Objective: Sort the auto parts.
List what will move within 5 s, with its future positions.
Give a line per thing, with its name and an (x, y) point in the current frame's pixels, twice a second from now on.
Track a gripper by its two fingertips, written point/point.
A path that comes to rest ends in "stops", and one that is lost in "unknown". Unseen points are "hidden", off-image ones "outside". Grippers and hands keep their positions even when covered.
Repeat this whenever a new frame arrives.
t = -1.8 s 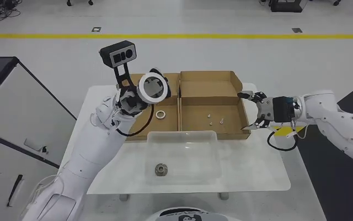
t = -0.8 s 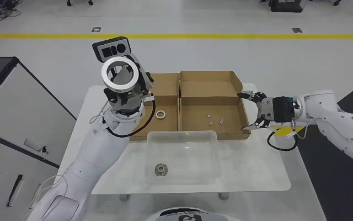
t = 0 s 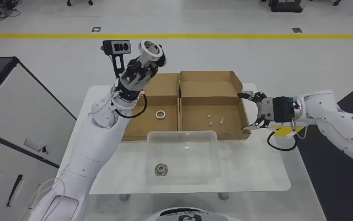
white plastic ring: (151, 50) (160, 61) (170, 71) (174, 82) (161, 91) (149, 101) (149, 110) (149, 115) (148, 117) stops
robot's left gripper: (159, 46)/(158, 46) (183, 63)/(184, 63) (188, 68)/(189, 68) (170, 82)/(170, 83) (149, 85)/(150, 86) (147, 100)/(148, 100) (148, 109)/(148, 109) (147, 113)/(147, 113) (142, 109)/(149, 116) (135, 87)/(155, 104) (140, 86)/(158, 106)

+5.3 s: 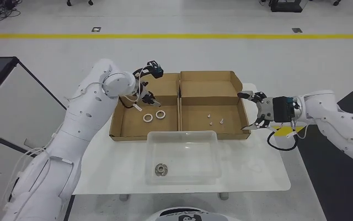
robot's left gripper: (142, 85)/(159, 107) (152, 105)/(164, 135) (157, 123)/(160, 159) (164, 136)/(163, 172) (165, 136)/(164, 172) (164, 142)/(163, 176) (163, 143)/(162, 175) (161, 152)/(161, 179) (159, 154)/(161, 180) (161, 160)/(162, 176) (161, 160)/(162, 176)

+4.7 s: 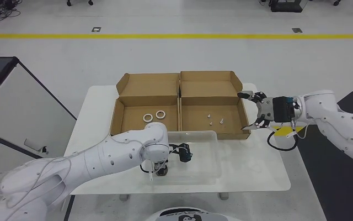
round metal flange: (161, 170) (163, 168) (165, 166) (169, 165) (169, 165) (169, 165) (169, 165) (170, 163) (170, 161) (170, 159) (171, 155)
robot's left gripper: (161, 161)/(162, 175) (162, 163)/(162, 172) (167, 163)/(167, 167) (170, 156)/(170, 172) (169, 152)/(168, 176) (168, 157)/(168, 172) (169, 157)/(169, 172) (169, 158)/(169, 171) (170, 160)/(170, 165) (170, 152)/(170, 157) (170, 153)/(170, 159)

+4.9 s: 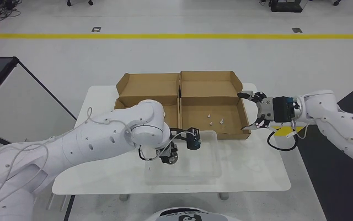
round metal flange: (171, 157) (173, 146) (173, 137) (173, 131) (169, 123) (143, 104) (94, 85) (80, 74) (114, 81) (128, 90) (119, 88)
robot's left gripper: (170, 153)/(170, 159) (177, 141)/(177, 146) (172, 134)/(171, 140) (175, 124)/(171, 131) (175, 124)/(171, 131) (151, 94)/(142, 101) (110, 84)/(93, 92) (72, 62)/(53, 69) (137, 79)/(126, 86) (104, 72)/(89, 79) (127, 78)/(115, 85)

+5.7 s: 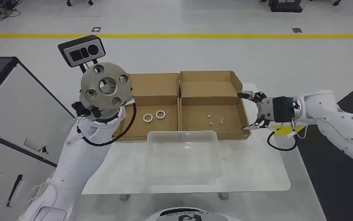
round metal flange: (106, 86) (111, 74) (128, 61) (153, 53) (162, 60) (157, 73) (148, 84) (140, 94) (137, 104) (135, 114) (135, 118)
robot's left gripper: (115, 80)/(99, 86) (113, 77)/(98, 84) (134, 57)/(125, 60) (156, 42)/(153, 42) (159, 62)/(160, 62) (157, 71)/(160, 71) (140, 82)/(144, 84) (139, 92)/(142, 95) (136, 103)/(139, 106) (133, 112)/(136, 114) (134, 117)/(137, 119)

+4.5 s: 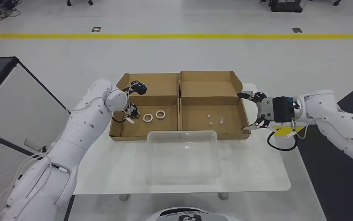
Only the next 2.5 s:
round metal flange: (135, 114) (135, 118) (135, 121) stops
robot's left gripper: (133, 112)/(136, 114) (134, 117)/(137, 119) (133, 118)/(136, 120) (126, 112)/(143, 125) (136, 99)/(156, 115) (149, 95)/(164, 118)

